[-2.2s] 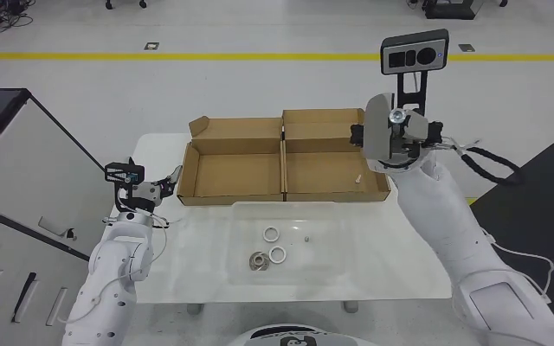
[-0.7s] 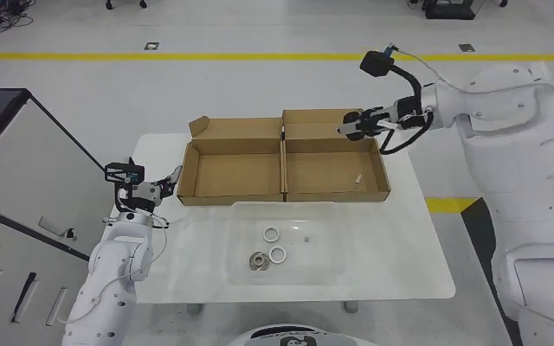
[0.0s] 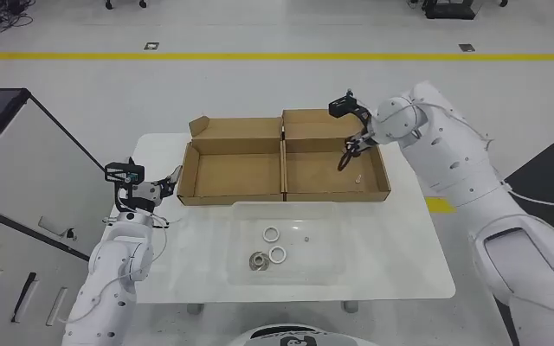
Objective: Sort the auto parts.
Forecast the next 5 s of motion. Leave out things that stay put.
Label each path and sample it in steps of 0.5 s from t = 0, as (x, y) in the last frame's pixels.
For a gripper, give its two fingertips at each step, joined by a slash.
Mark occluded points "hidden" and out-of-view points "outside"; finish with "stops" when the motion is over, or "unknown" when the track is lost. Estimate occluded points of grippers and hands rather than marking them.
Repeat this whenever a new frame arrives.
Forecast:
robot's right gripper: (347, 152)/(348, 152) (349, 168)/(350, 168) (343, 175)/(343, 175) (344, 181)/(344, 181) (326, 181)/(355, 166) (319, 165)/(353, 144) (317, 185)/(348, 154) (310, 222)/(334, 180) (308, 227)/(332, 185) (303, 241)/(324, 196) (304, 253)/(323, 209)

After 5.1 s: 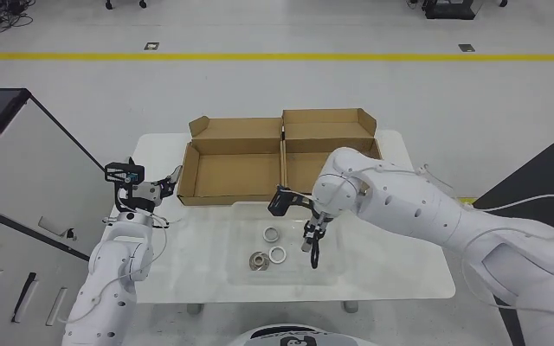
small silver bolt: hidden hidden hidden hidden hidden hidden hidden hidden (310, 192) (320, 186) (324, 184)
robot's right gripper: (305, 254)/(324, 211) (306, 255)/(320, 221) (302, 251)/(313, 227) (302, 248)/(313, 227) (305, 246)/(313, 231) (308, 237)/(308, 237) (302, 229)/(302, 228) (303, 213)/(303, 212) (312, 196)/(312, 195) (317, 186)/(316, 185) (320, 185)/(320, 184)

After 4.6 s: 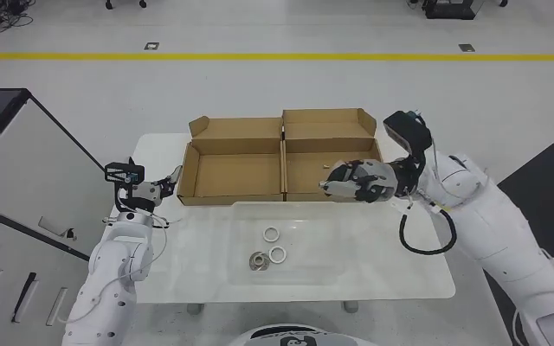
small silver bolt: (322, 184) (324, 184) (353, 176) (414, 161) (390, 158) (402, 141) (481, 107) (400, 129) (366, 144) (367, 142) (379, 133)
robot's right gripper: (320, 184)/(319, 183) (320, 185)/(320, 184) (338, 173)/(338, 172) (399, 161)/(398, 160) (367, 156)/(366, 155) (383, 150)/(382, 150) (462, 113)/(460, 113) (377, 137)/(376, 136) (359, 147)/(359, 146) (359, 147)/(359, 146) (374, 137)/(373, 137)

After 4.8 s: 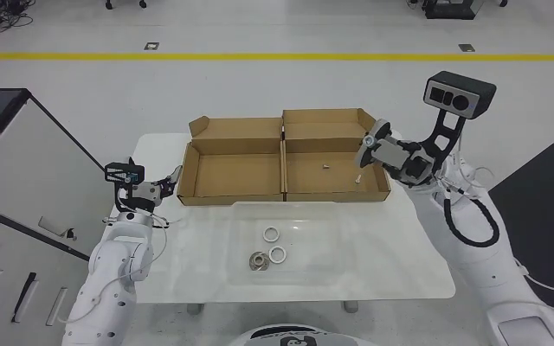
small silver bolt: (369, 140) (393, 123) (388, 113) (375, 117) hidden hidden hidden hidden hidden hidden hidden
robot's right gripper: (361, 144)/(361, 143) (386, 127)/(385, 127) (388, 114)/(388, 113) (377, 121)/(377, 121) (384, 125)/(385, 125) (357, 138)/(357, 138) (336, 152)/(336, 151) (337, 166)/(337, 165) (337, 172)/(338, 172) (337, 177)/(340, 173) (328, 181)/(348, 151)

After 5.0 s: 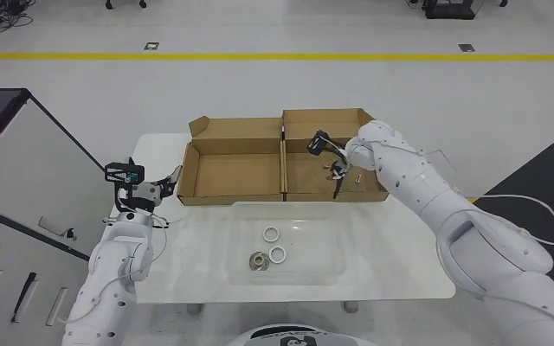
robot's left gripper: (126, 160)/(182, 168) (126, 160)/(182, 168) (126, 160)/(182, 168) (126, 160)/(182, 168) (126, 160)/(182, 168) (145, 140)/(201, 163) (212, 142)/(249, 189) (245, 158)/(266, 214) (270, 175)/(280, 232) (272, 181)/(278, 238) (272, 191)/(276, 246)
robot's right gripper: (328, 181)/(348, 151) (317, 160)/(342, 126) (340, 168)/(358, 132) (397, 169)/(394, 142) (421, 173)/(407, 145) stops

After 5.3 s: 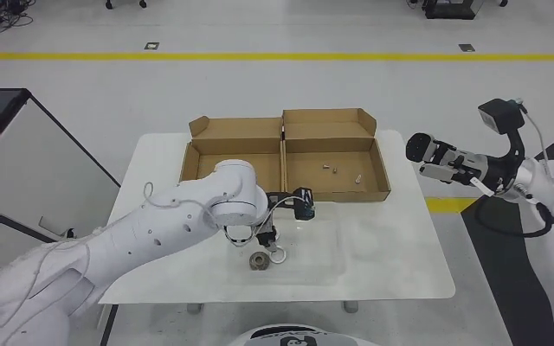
white plastic ring: (277, 254) (277, 254) (277, 254) (277, 254) (277, 254) (277, 255) (277, 255) (281, 256) (287, 258) stops
robot's left gripper: (270, 200)/(273, 254) (272, 209)/(273, 262) (274, 215)/(274, 257) (275, 232)/(274, 250) (283, 239)/(281, 261) (283, 236)/(281, 258) (278, 233)/(276, 255) (285, 235)/(282, 258) (293, 238)/(290, 261) (288, 241)/(285, 263) (289, 243)/(286, 263)

